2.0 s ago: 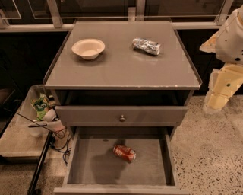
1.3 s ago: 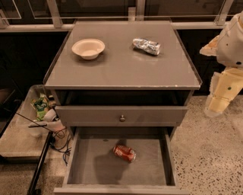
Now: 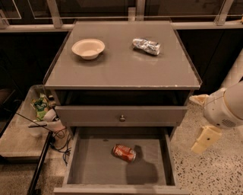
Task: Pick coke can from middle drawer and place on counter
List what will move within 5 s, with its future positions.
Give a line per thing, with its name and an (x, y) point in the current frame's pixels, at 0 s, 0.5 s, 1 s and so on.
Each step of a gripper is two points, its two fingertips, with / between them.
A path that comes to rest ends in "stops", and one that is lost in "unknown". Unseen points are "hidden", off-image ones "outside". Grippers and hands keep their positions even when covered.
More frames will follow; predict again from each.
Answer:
robot gripper with yellow fingers: (189, 98)/(193, 152) (184, 98)/(183, 149) (182, 98)/(180, 149) (167, 107)/(164, 157) (158, 116)/(153, 163) (153, 123)/(145, 169) (148, 132)/(139, 175) (145, 134)/(136, 175) (142, 137)/(133, 176) (141, 138)/(131, 175) (140, 139)/(129, 173)

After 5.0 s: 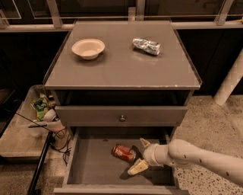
red coke can: (124, 153) (124, 153) (124, 153) (124, 153) (124, 152) (124, 152) (126, 151) (132, 151) (136, 149) (138, 142) (142, 128)
robot gripper with yellow fingers: (140, 139)/(129, 173) (136, 139)/(123, 171) (133, 138)/(118, 168) (131, 139)/(118, 165) (126, 144)/(119, 158) (126, 145)/(119, 157) (128, 144)/(122, 157) (133, 144)/(128, 157) (137, 141)/(133, 155) (140, 135)/(136, 149) (143, 119)/(139, 134)

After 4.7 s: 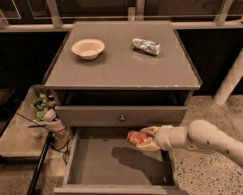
red coke can: (139, 139) (143, 122) (149, 117) (155, 117) (161, 117) (166, 101) (170, 86) (162, 78) (152, 64) (145, 55) (141, 53)
robot gripper with yellow fingers: (140, 131)/(137, 145) (145, 113)/(140, 129) (150, 107)/(146, 124) (156, 107)/(152, 126) (162, 108)/(158, 127) (167, 91)/(162, 112) (172, 75)/(167, 96) (163, 67)/(159, 88) (152, 54)/(150, 75) (145, 45)/(143, 65) (141, 43)/(138, 62)

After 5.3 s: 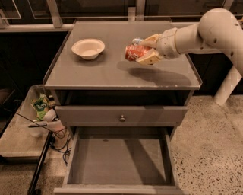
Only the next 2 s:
red coke can: (139, 53) (139, 57) (139, 59) stops
robot gripper with yellow fingers: (139, 43)/(136, 61) (140, 47)/(136, 64) (140, 49)/(136, 66) stops

